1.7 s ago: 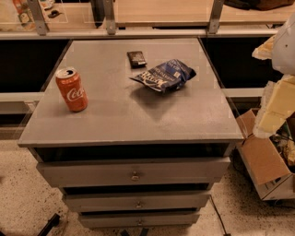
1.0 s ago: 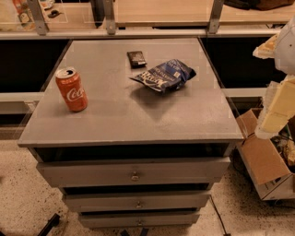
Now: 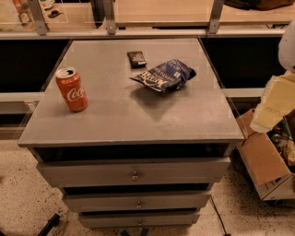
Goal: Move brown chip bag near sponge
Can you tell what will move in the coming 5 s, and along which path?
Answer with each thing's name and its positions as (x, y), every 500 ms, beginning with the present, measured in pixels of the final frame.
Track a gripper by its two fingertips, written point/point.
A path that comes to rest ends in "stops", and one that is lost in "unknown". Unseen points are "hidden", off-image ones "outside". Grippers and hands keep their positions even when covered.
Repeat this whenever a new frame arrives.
robot gripper with yellow padded fingers: (256, 128)/(283, 54) (262, 128)/(288, 57) (267, 128)/(292, 60) (270, 127)/(293, 63) (268, 125)/(293, 65) (267, 124)/(293, 65) (267, 125)/(293, 67) (266, 126)/(293, 70) (259, 128)/(293, 73) (248, 133)/(293, 80) (237, 138)/(293, 87)

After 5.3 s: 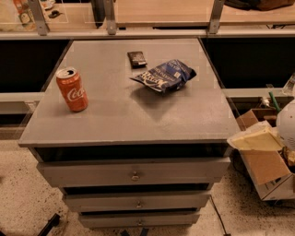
robot gripper with yellow padded fingers: (229, 142)/(293, 91) (229, 143)/(293, 97) (231, 144)/(293, 101) (233, 145)/(293, 104) (236, 146)/(293, 105) (239, 145)/(293, 105) (240, 143)/(293, 103) (239, 134)/(293, 95) (240, 121)/(292, 83) (242, 111)/(293, 73) (244, 101)/(293, 65)

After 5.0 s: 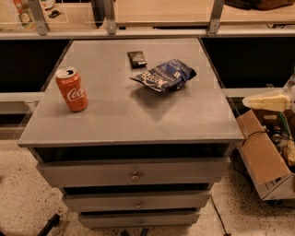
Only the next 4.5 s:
robot gripper with yellow padded fingers: (244, 101)/(293, 65) (249, 91)/(293, 56) (248, 90)/(293, 56) (245, 88)/(289, 57) (248, 85)/(283, 62) (268, 83)/(293, 57) (276, 75)/(293, 48) outside outside outside

